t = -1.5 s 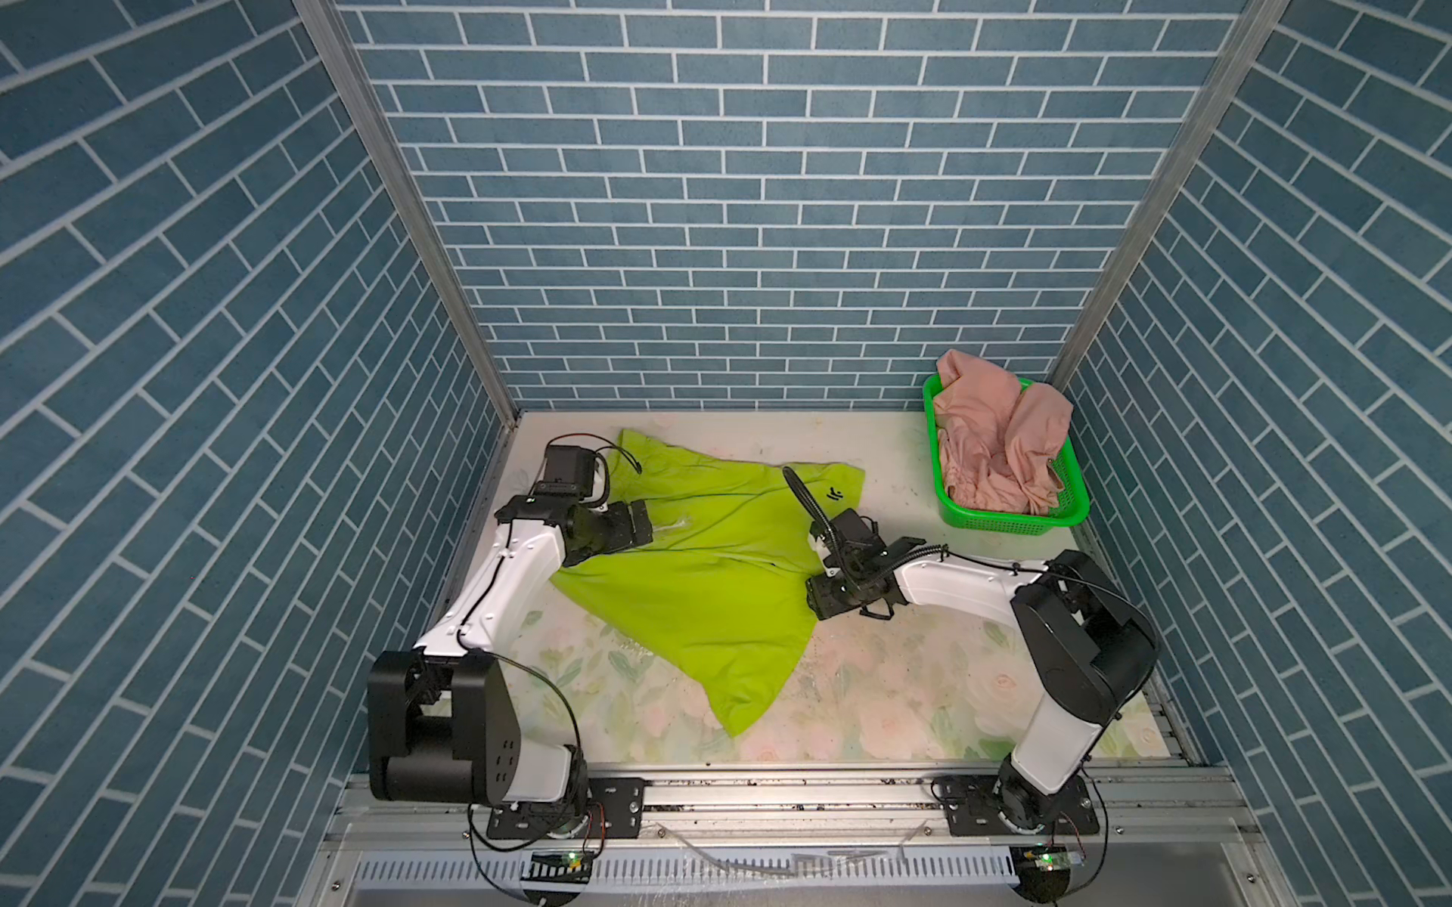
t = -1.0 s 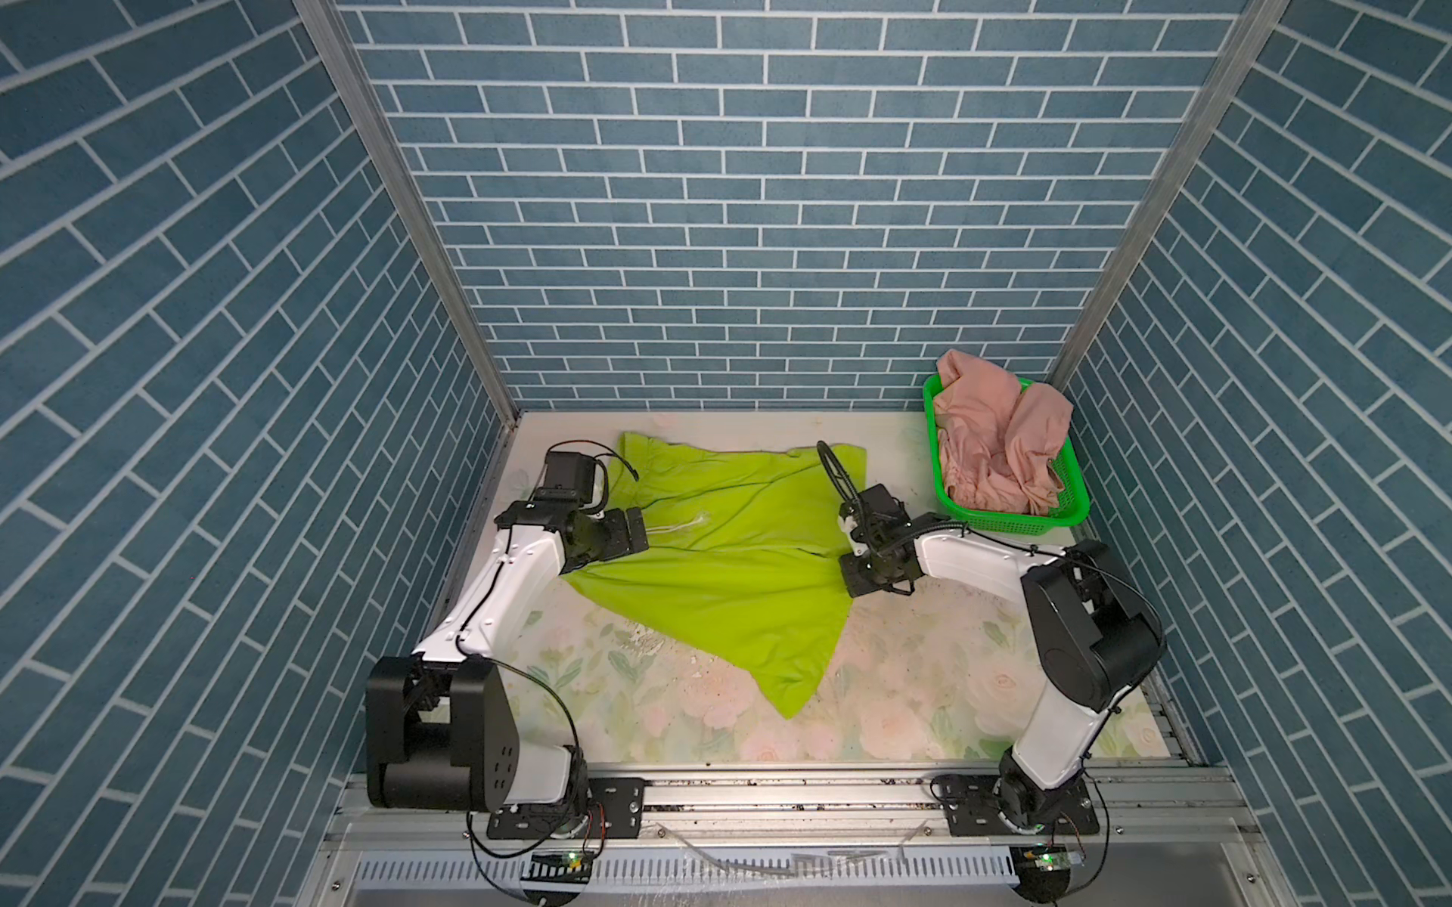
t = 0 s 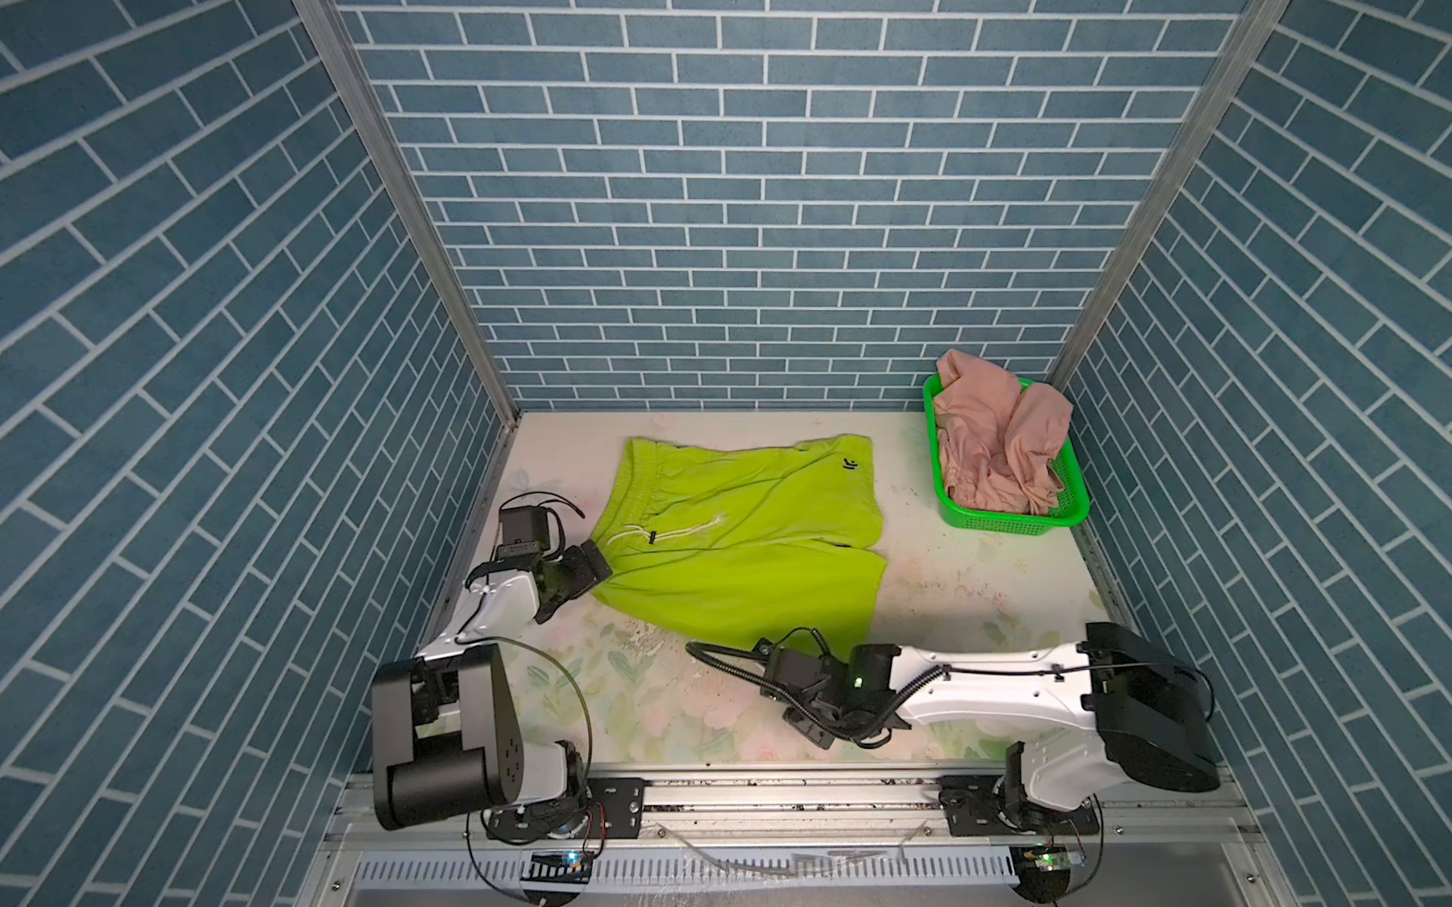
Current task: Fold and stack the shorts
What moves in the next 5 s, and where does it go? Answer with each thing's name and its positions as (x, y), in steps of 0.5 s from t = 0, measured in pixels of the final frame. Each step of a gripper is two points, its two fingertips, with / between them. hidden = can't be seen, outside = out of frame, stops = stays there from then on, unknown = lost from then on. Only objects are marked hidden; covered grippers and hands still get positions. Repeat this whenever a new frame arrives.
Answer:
lime green shorts: (746, 542) (745, 541) (744, 540) (731, 549) (735, 551) (728, 542) (724, 571) (716, 563) (701, 548) (690, 536) (682, 530)
robot's left gripper: (564, 593)/(606, 563) (570, 593)/(605, 568) (589, 574)/(590, 572) (566, 546)/(569, 545) (562, 549)/(564, 548) (554, 531)/(556, 530) (543, 560)/(546, 559) (548, 535)/(550, 534) (546, 509)/(548, 509) (546, 481)/(550, 480) (533, 468)/(580, 452)
robot's right gripper: (799, 714)/(819, 682) (822, 706)/(839, 683) (838, 683)/(839, 682) (862, 661)/(863, 660) (890, 579)/(891, 578) (876, 573)/(876, 571) (877, 587)/(878, 586) (874, 536)/(875, 535) (841, 484)/(842, 483) (817, 477)/(817, 477) (800, 484)/(813, 476)

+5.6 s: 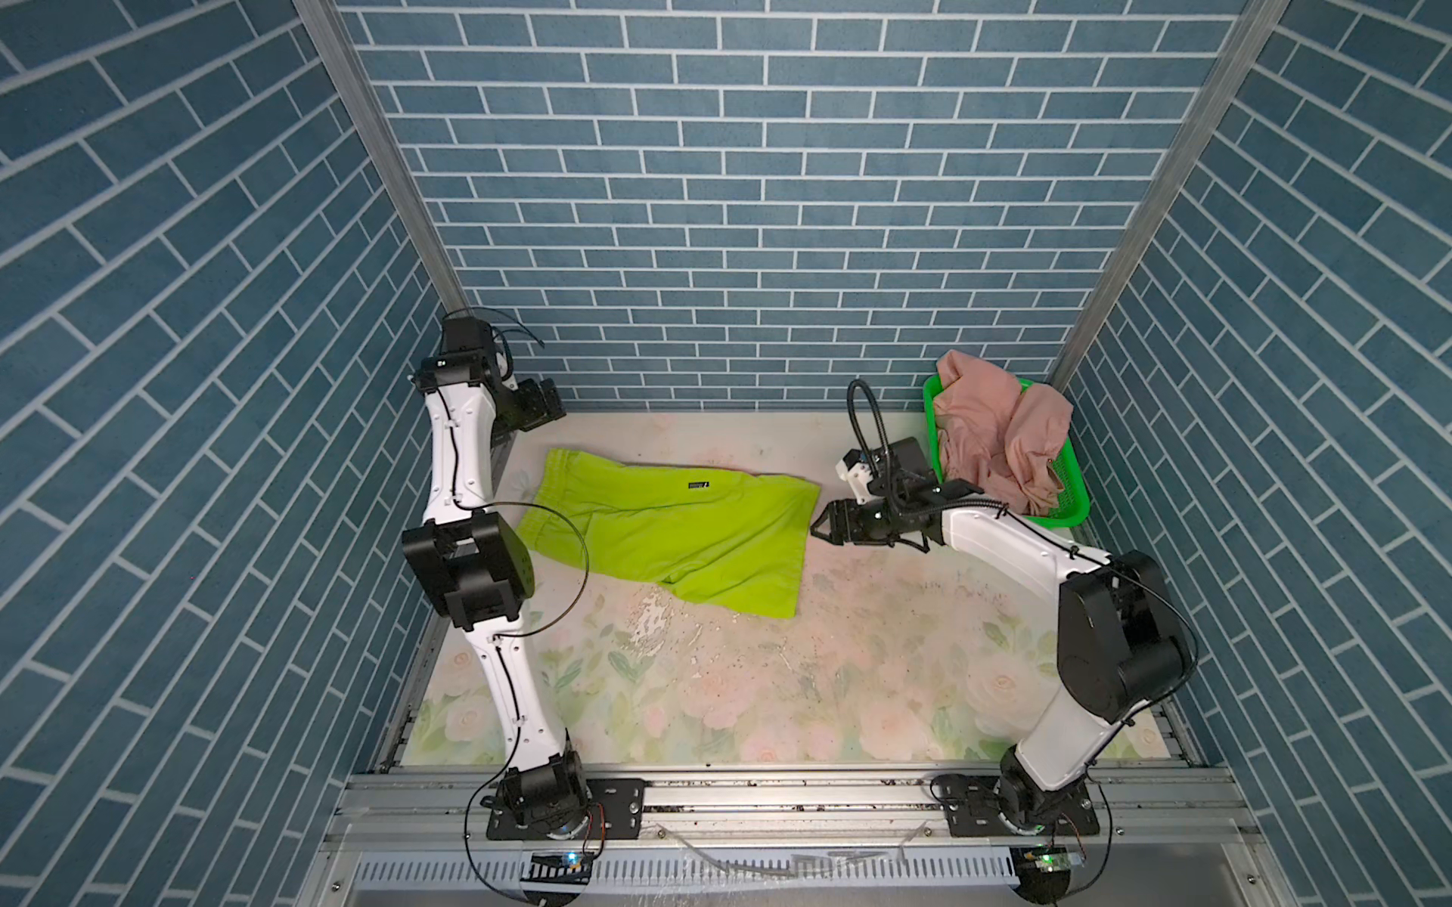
lime green shorts: (678, 528) (676, 528) (678, 533) (726, 563) (776, 590) stops
robot's left gripper: (513, 432)/(562, 409) (533, 466)/(584, 443) (530, 492)/(584, 470) (545, 524)/(598, 501) (608, 515)/(655, 500) (668, 536)/(711, 524) (678, 489)/(718, 481) (663, 500)/(704, 490) (587, 535)/(640, 519) (594, 579)/(639, 558) (607, 556)/(609, 555)
robot's right gripper: (810, 532)/(837, 533) (780, 585)/(807, 589) (787, 595)/(787, 595) (861, 640)/(862, 640) (896, 626)/(929, 632) (856, 609)/(886, 607) (873, 622)/(907, 626) (888, 625)/(923, 634) (894, 664)/(928, 680) (891, 666)/(898, 669) (908, 623)/(908, 623)

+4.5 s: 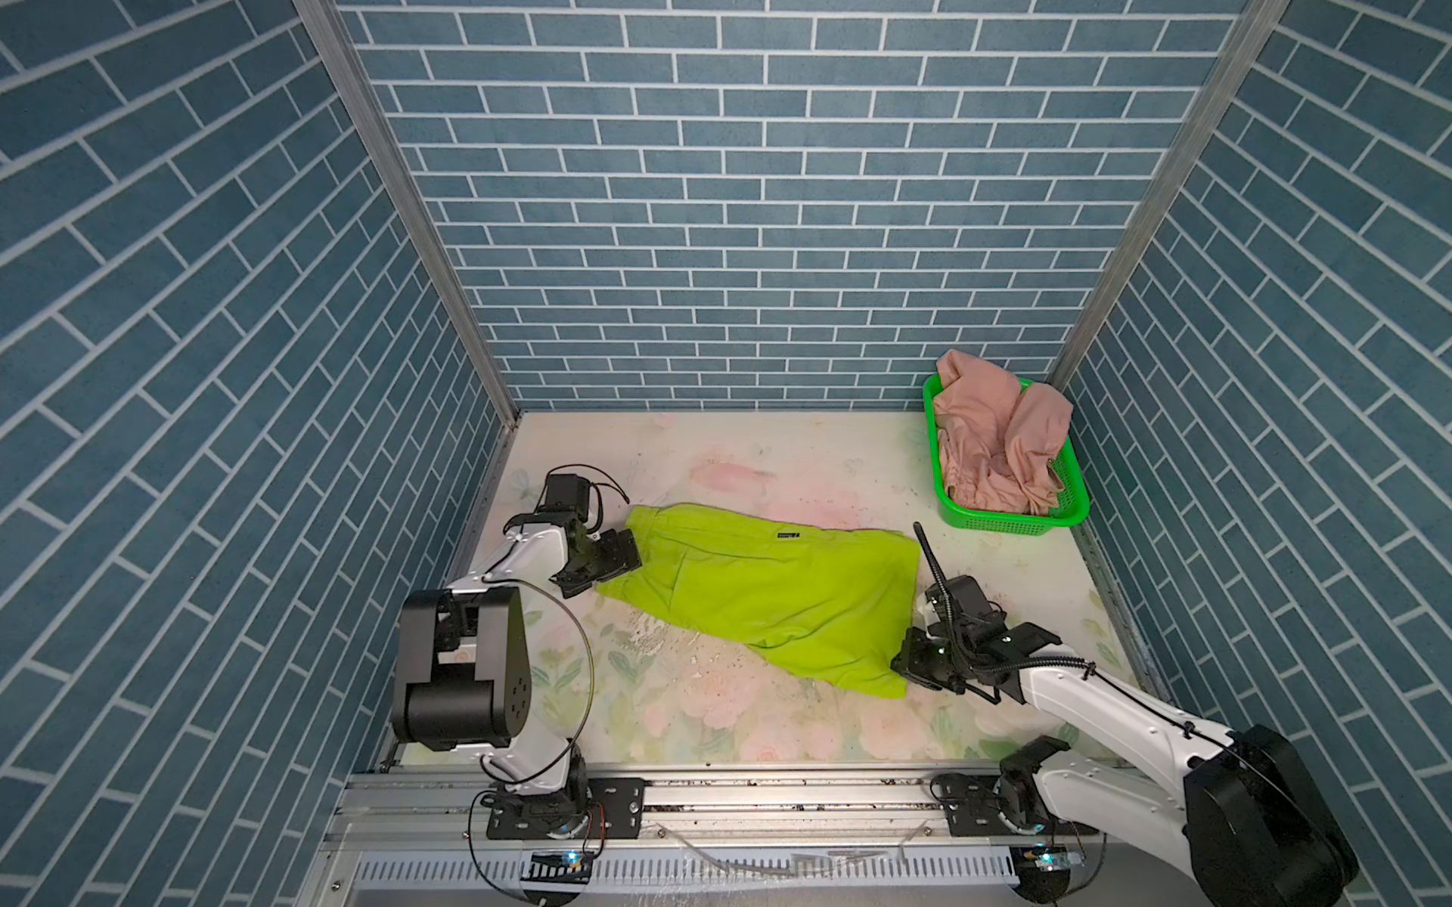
robot's left gripper: (596, 578)/(639, 558) (606, 554)/(608, 553) (573, 565)/(626, 549) (586, 536)/(637, 517) (646, 524)/(694, 518) (649, 549)/(697, 545) (645, 530)/(696, 523) (490, 523)/(552, 497) (482, 561)/(536, 525) (476, 560)/(530, 524) (499, 570)/(547, 533)
robot's right gripper: (893, 666)/(896, 667) (909, 622)/(909, 622) (904, 657)/(931, 659) (858, 647)/(885, 645) (866, 672)/(894, 674) (911, 651)/(940, 661) (866, 599)/(896, 594) (691, 633)/(713, 597) (623, 667)/(635, 622) (628, 638)/(634, 608) (650, 622)/(651, 620)

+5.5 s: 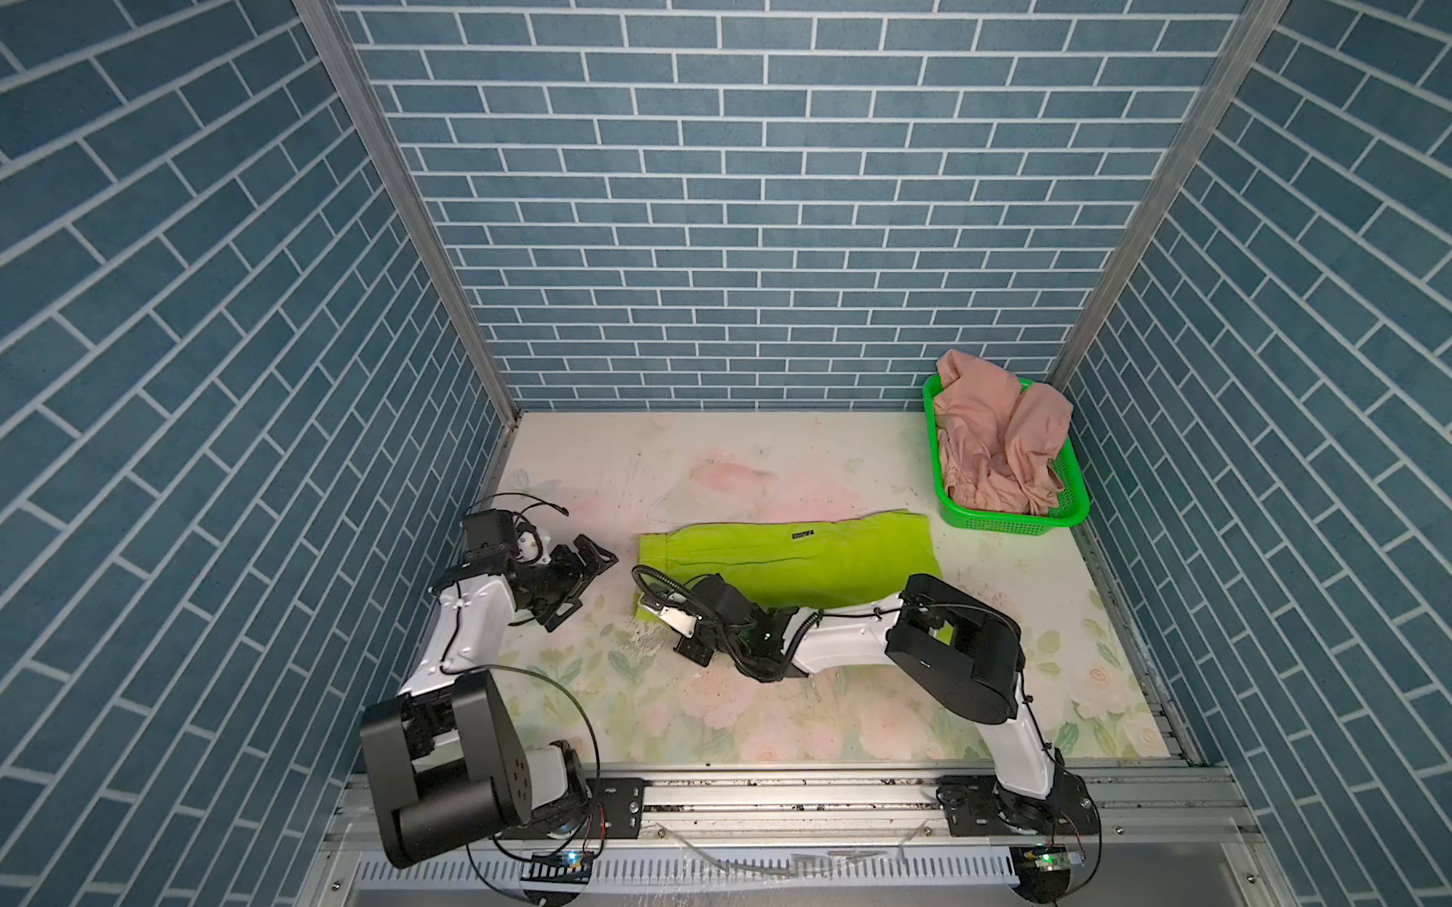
lime green shorts: (801, 587) (798, 587) (794, 587) (775, 586) (749, 580) (740, 578) (738, 579) (732, 581) (732, 584) (744, 589) (752, 593)
robot's left gripper: (583, 597)/(615, 558) (627, 597)/(655, 560) (655, 587)/(665, 576) (637, 557)/(641, 554) (621, 533)/(625, 532) (617, 531)/(622, 529) (612, 520)/(617, 519) (604, 511)/(609, 510) (641, 508)/(646, 508) (693, 514)/(698, 514) (742, 527)/(747, 527)
robot's right gripper: (665, 620)/(666, 618) (658, 617)/(660, 615) (656, 616)/(658, 612) (710, 595)/(717, 585) (737, 663)/(737, 663) (727, 630)/(727, 630) (710, 661)/(710, 660) (711, 633)/(717, 626) (812, 659)/(818, 654) stops

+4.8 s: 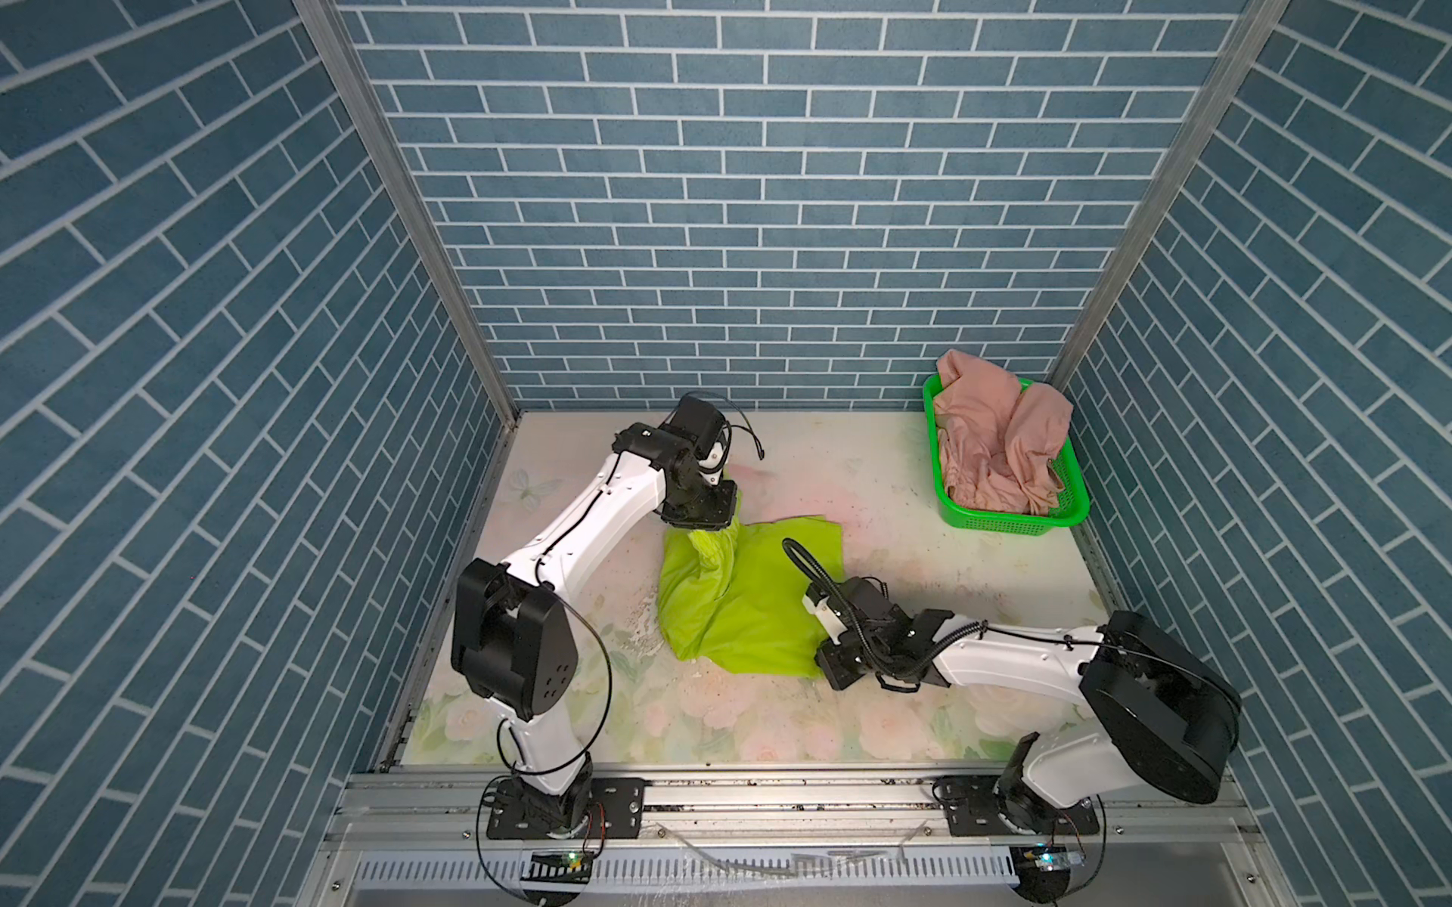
lime green shorts: (749, 592) (758, 594) (760, 594) (778, 601) (793, 607) (796, 606) (796, 605) (796, 605) (796, 605) (715, 566) (641, 521)
robot's left gripper: (722, 523)/(727, 523) (762, 524)/(767, 524) (776, 538)/(781, 539) (804, 553)/(809, 553) (796, 564)/(847, 575) (692, 533)/(746, 536) (702, 590)/(752, 593) (775, 596)/(828, 611) (805, 633)/(857, 654) (725, 588)/(775, 601) (638, 523)/(687, 534)
robot's right gripper: (817, 662)/(820, 660) (812, 661)/(815, 659) (803, 658)/(810, 653) (823, 676)/(843, 666) (868, 638)/(894, 630) (850, 621)/(880, 613) (848, 646)/(876, 642) (930, 573)/(963, 582) (941, 586)/(974, 596) (935, 585)/(966, 595) (928, 582)/(959, 591)

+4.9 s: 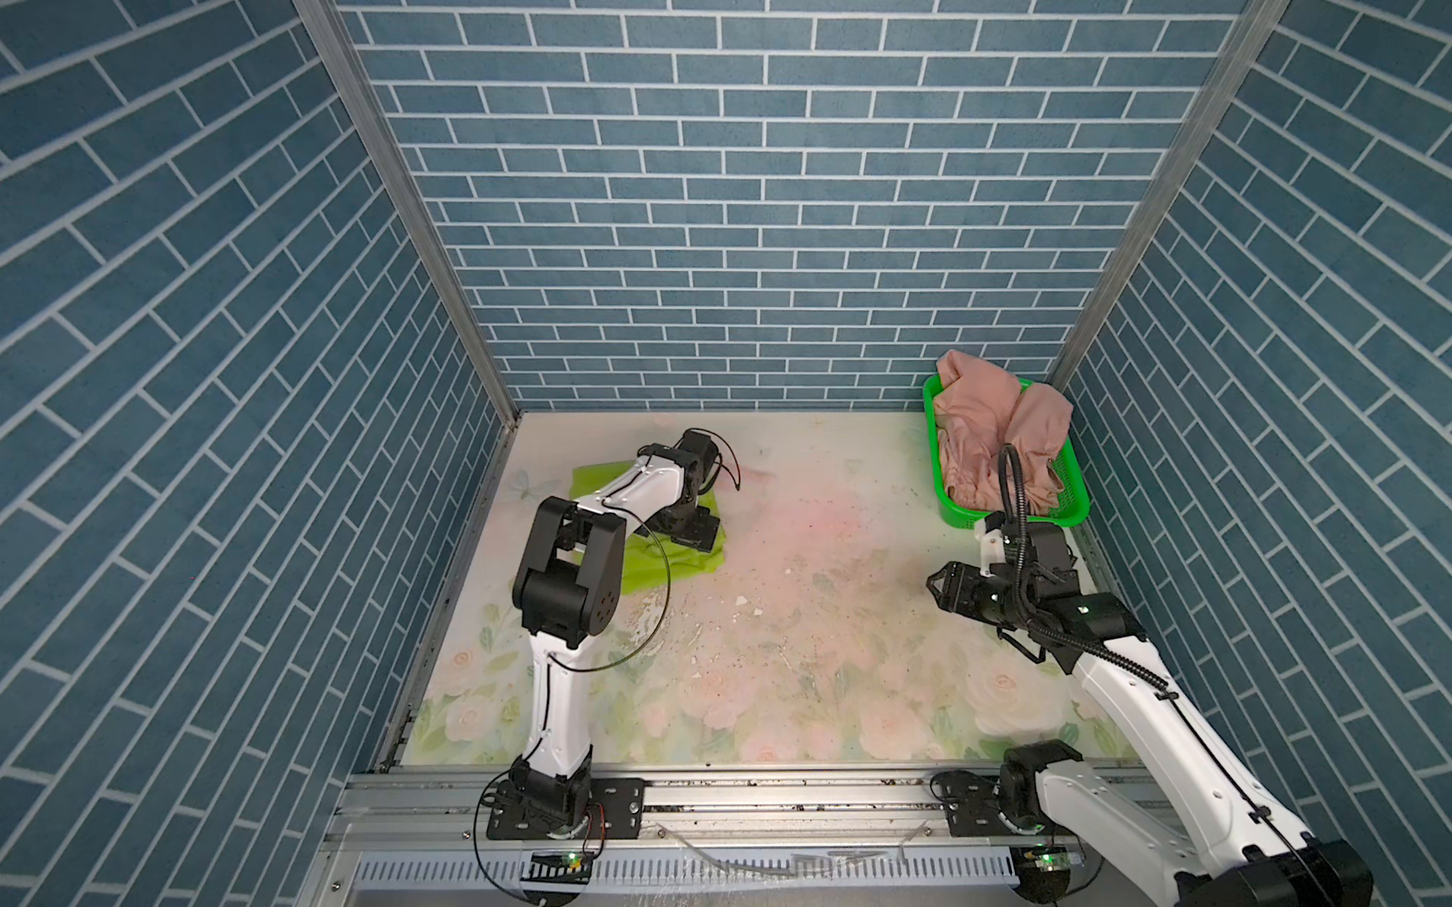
lime green shorts: (644, 524) (626, 510) (626, 503) (621, 495) (619, 492) (615, 489) (602, 481) (588, 472) stops
robot's left gripper: (653, 532)/(701, 544) (619, 538)/(673, 539) (633, 570)/(684, 560) (594, 547)/(643, 536) (582, 536)/(632, 525) (651, 500)/(702, 502) (623, 508)/(671, 520) (597, 504)/(645, 513) (605, 473)/(659, 473) (616, 502)/(670, 499) (621, 503)/(675, 499)
robot's right gripper: (929, 582)/(960, 591) (924, 578)/(954, 587) (917, 577)/(947, 586) (926, 582)/(956, 591) (931, 586)/(962, 595) (925, 583)/(957, 592) (964, 516)/(1002, 524) (1008, 476)/(1048, 485) (979, 459)/(1013, 469) (978, 480)/(991, 483) (975, 462)/(976, 462)

